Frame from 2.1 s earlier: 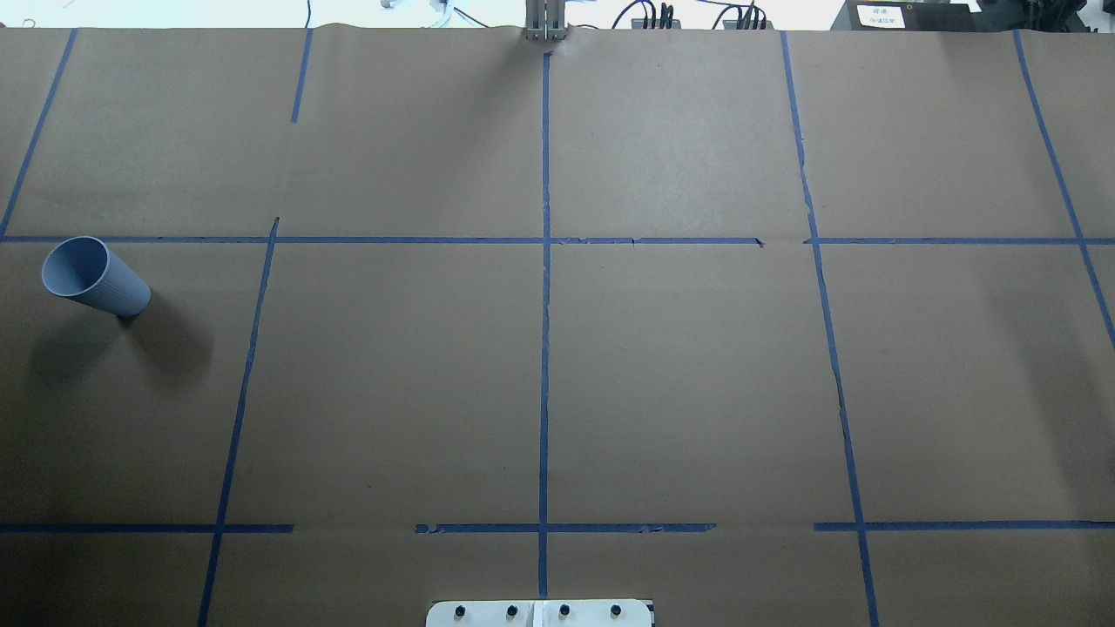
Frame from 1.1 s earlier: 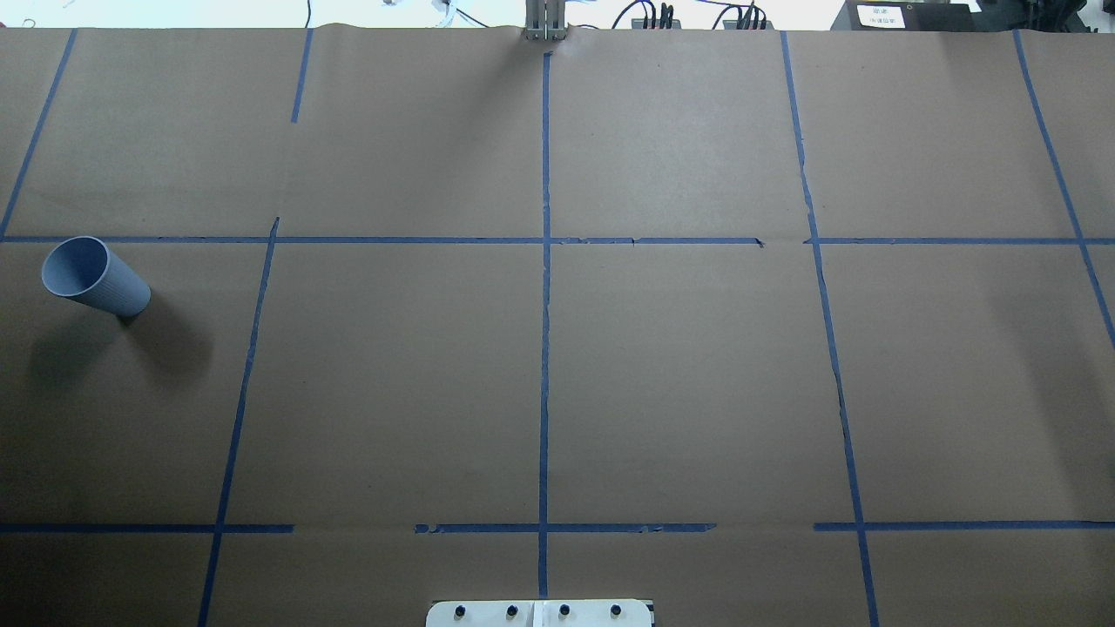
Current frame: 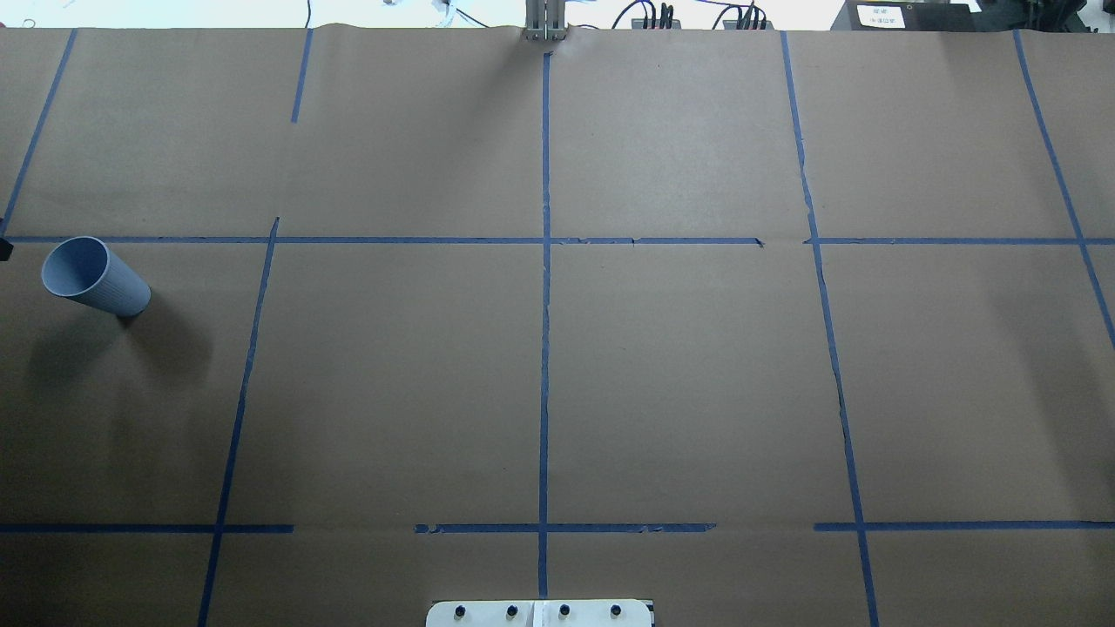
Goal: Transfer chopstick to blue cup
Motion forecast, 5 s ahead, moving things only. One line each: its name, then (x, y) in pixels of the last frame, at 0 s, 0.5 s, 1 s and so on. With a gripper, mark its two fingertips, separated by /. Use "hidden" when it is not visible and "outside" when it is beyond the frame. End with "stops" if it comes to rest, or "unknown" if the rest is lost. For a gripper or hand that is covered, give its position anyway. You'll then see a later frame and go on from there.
blue cup: (96, 277) (96, 277) (108, 269) (232, 252) (408, 257) (517, 284) (550, 296) stops
robot's left gripper: outside/(4, 256) (5, 268)/(70, 267) (49, 272)/(82, 272) (179, 237)/(182, 237) (397, 264)/(400, 264) (508, 288)/(511, 288) (520, 300)/(526, 300) (499, 301)/(529, 300) (444, 287)/(514, 280) (433, 287)/(502, 278) (431, 286)/(500, 276)

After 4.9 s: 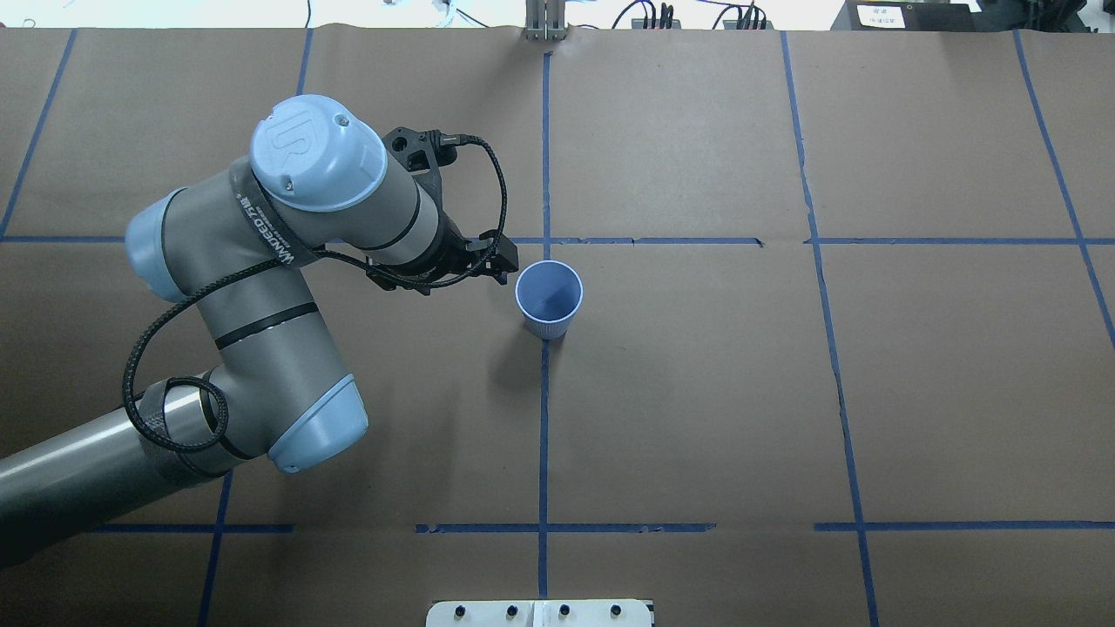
robot's left gripper: (431, 287)/(500, 277) (430, 286)/(499, 275) (424, 289)/(493, 279) (423, 290)/(492, 279) (422, 290)/(491, 280) (420, 290)/(489, 280) (412, 292)/(481, 282) (410, 292)/(480, 282) (410, 291)/(480, 281) (401, 281)/(471, 271) (343, 252)/(414, 242)
robot's right gripper: outside outside outside outside outside outside outside outside outside outside (968, 72)/(973, 76)

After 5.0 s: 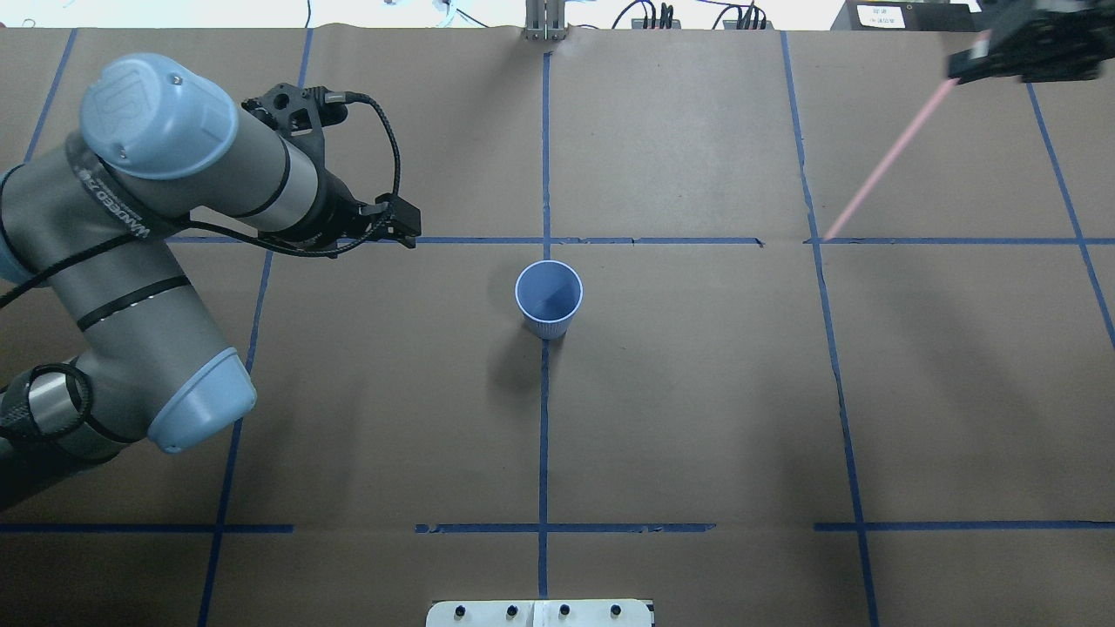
pink chopstick: (906, 138) (778, 174) (649, 210) (581, 226) (569, 248) (563, 258) stops
robot's left gripper: (341, 250)/(412, 241) (325, 237)/(397, 227) (325, 237)/(397, 227) (326, 239)/(398, 229) (326, 239)/(398, 229) (293, 251)/(365, 246) (149, 264)/(221, 277) outside outside outside outside
robot's right gripper: (952, 75)/(957, 78) (706, 151)/(712, 153) (607, 184)/(614, 186) (598, 174)/(606, 175) (581, 199)/(605, 202) (618, 205)/(683, 214) (826, 163)/(891, 169) (1071, 182)/outside outside outside outside

